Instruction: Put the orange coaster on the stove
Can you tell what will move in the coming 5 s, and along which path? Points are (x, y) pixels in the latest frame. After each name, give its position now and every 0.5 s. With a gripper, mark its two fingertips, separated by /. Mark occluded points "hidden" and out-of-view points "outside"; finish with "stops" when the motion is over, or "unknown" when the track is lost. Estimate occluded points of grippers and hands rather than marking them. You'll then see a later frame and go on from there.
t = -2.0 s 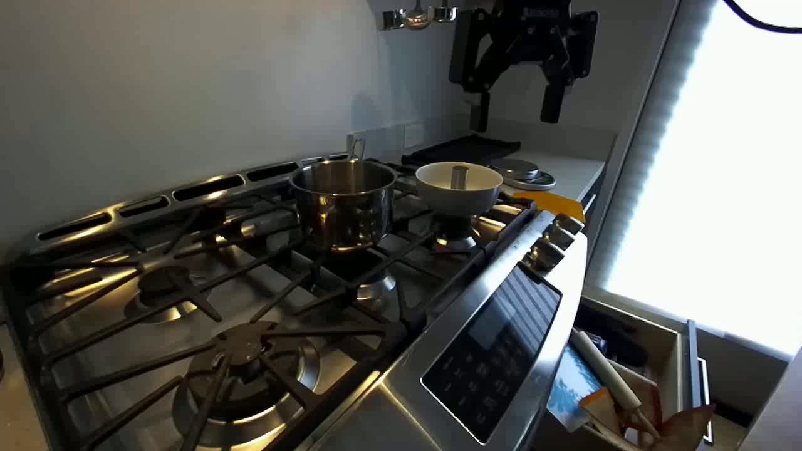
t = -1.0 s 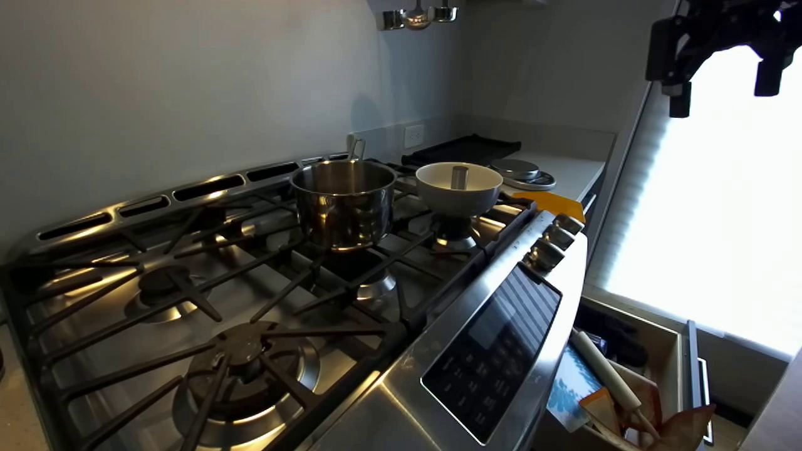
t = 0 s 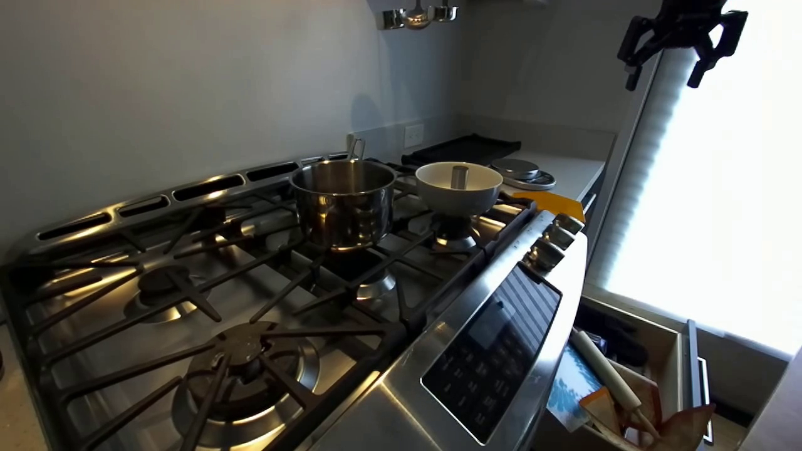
gripper: (691, 87)/(633, 90) (659, 101)/(607, 102) (665, 145)/(620, 148) (663, 158)/(619, 163) (589, 164)/(549, 161) (557, 171)/(520, 167) (553, 180)/(515, 179) (555, 196)/(516, 198) (549, 200)/(512, 202) (544, 199)/(507, 202) (539, 207)/(513, 210)

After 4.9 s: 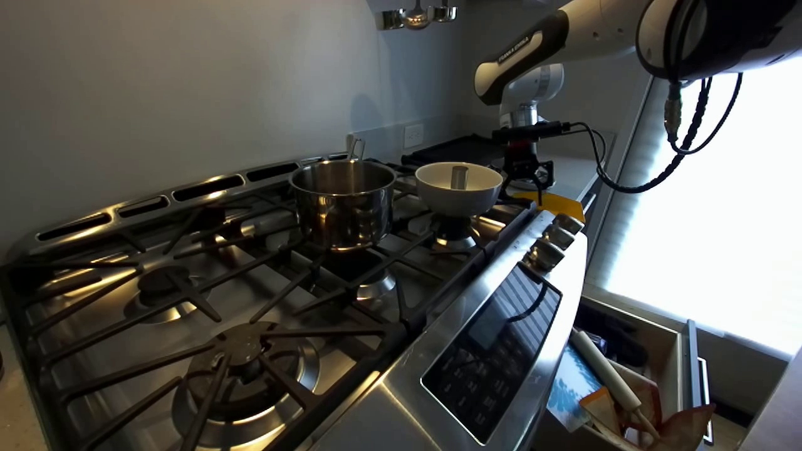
orange silicone coaster: (550, 204) (551, 204) (539, 193) (523, 180) (497, 159) (472, 138) (452, 138) (445, 140) (421, 145) (410, 151) (399, 157)
gripper: (541, 206)/(511, 209) (535, 209)/(526, 210) (531, 197)/(527, 198) (514, 165)/(510, 165) (489, 148)/(485, 148) (471, 129)/(467, 129) (454, 129)/(450, 128) (442, 127)/(439, 126) (424, 132)/(421, 132) (412, 146)/(409, 146) (403, 156)/(400, 156)

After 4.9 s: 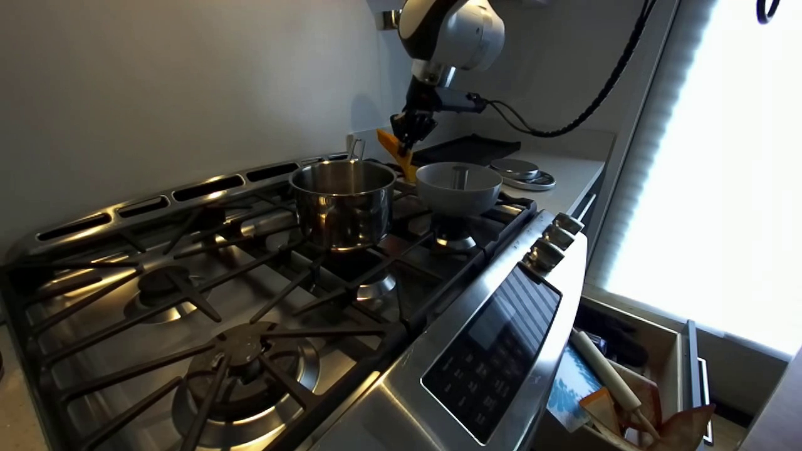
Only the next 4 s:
orange silicone coaster: (400, 157) (393, 157) (385, 161) (376, 167) (371, 173) stops
gripper: (404, 155)/(402, 156) (391, 157)/(388, 157) (387, 154)/(385, 154) (378, 167)/(376, 168) (379, 163)/(367, 165) (380, 151)/(358, 153) (396, 147)/(369, 153) (360, 113)/(328, 123) (404, 79)/(361, 87)

